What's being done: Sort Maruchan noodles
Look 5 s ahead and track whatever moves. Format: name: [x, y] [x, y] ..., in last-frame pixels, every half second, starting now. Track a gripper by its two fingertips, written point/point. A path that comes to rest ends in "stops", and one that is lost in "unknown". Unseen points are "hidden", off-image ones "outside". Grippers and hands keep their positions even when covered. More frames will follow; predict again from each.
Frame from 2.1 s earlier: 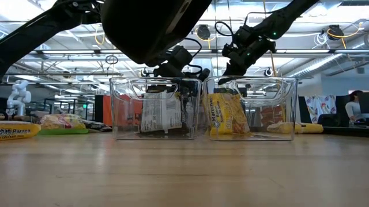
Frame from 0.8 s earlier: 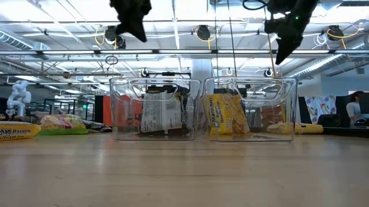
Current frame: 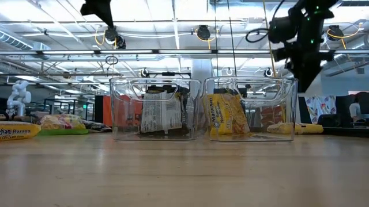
yellow Maruchan ramen packet: [296, 128] [296, 128] [296, 128] [295, 128] [293, 128] [290, 123] [290, 112] [284, 89] [270, 59] [248, 49] [239, 64]
robot's left gripper: [112, 26]/[112, 26] [106, 24]/[106, 24] stops
robot's right gripper: [301, 93]/[299, 93] [301, 117]/[297, 114] [298, 124]/[294, 121] [297, 129]/[293, 125] [289, 132]/[288, 131] [288, 122]/[288, 122] [283, 96]/[283, 96] [284, 64]/[284, 64] [267, 39]/[267, 39] [244, 23]/[244, 23] [232, 37]/[232, 37]

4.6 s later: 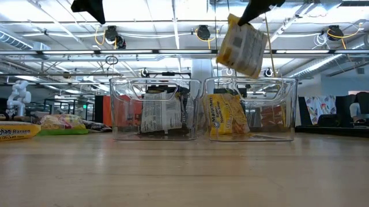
yellow Maruchan ramen packet: [242, 47] [238, 70] [236, 86] [235, 104] [231, 107] [232, 111] [233, 113] [230, 113] [228, 113] [230, 116] [230, 116]
robot's right gripper: [239, 24]/[239, 24] [231, 41]/[231, 41] [230, 57]/[230, 57] [228, 76]/[228, 76] [221, 81]/[221, 81] [226, 95]/[226, 95] [220, 91]/[220, 91] [215, 88]/[215, 88] [216, 89]/[215, 88] [210, 86]/[209, 85] [225, 58]/[225, 57]

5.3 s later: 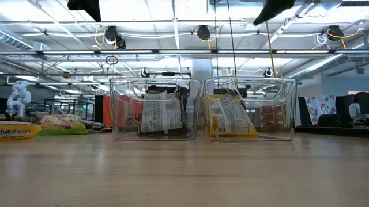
robot's right gripper: [254, 24]/[254, 25] [321, 13]/[319, 17] outside outside outside outside outside outside outside outside [340, 115]/[340, 115]

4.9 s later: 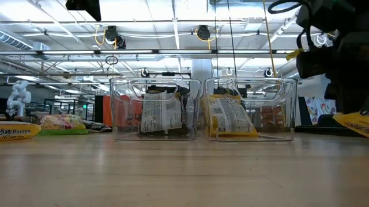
yellow Maruchan ramen packet: [360, 124] [353, 120] [335, 110] [317, 99] [298, 83] [275, 65] [250, 63] [243, 77] [237, 91] [234, 102] [234, 106]
robot's right gripper: [348, 118]/[348, 118] [329, 100]/[329, 100] [325, 82]/[325, 82] [308, 65]/[308, 65] [294, 50]/[294, 50] [267, 30]/[267, 30] [243, 35]/[243, 35] [238, 65]/[238, 65] [228, 73]/[228, 73] [217, 71]/[217, 71] [210, 76]/[210, 76]

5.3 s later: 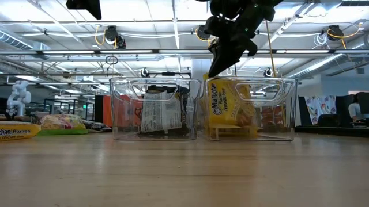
yellow Maruchan ramen packet: [232, 104] [241, 120] stops
robot's left gripper: [100, 20]/[101, 19] [100, 18]/[101, 18] [95, 18]/[95, 18] [93, 11]/[94, 11] [100, 16]/[101, 15] [100, 25]/[103, 19] [91, 19]/[95, 14] [107, 20]/[113, 18] outside [78, 23]/[83, 18] [75, 60]/[82, 56]
robot's right gripper: [209, 76]/[209, 76] [206, 74]/[205, 74] [214, 43]/[214, 44] [232, 13]/[232, 14] [237, 5]/[237, 5] [238, 7]/[238, 7] [239, 6]/[239, 6] stops

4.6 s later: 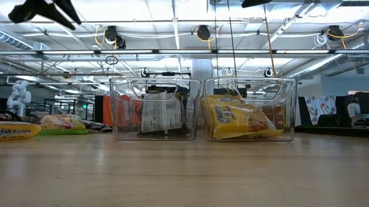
robot's left gripper: [77, 32]/[82, 26] [75, 64]/[82, 61] [66, 79]/[74, 78] [72, 89]/[79, 88] [67, 92]/[74, 92] [60, 103]/[66, 103] [71, 106]/[77, 106] [82, 107]/[88, 107] [85, 105]/[91, 105] [82, 99]/[88, 99] [68, 70]/[74, 69]

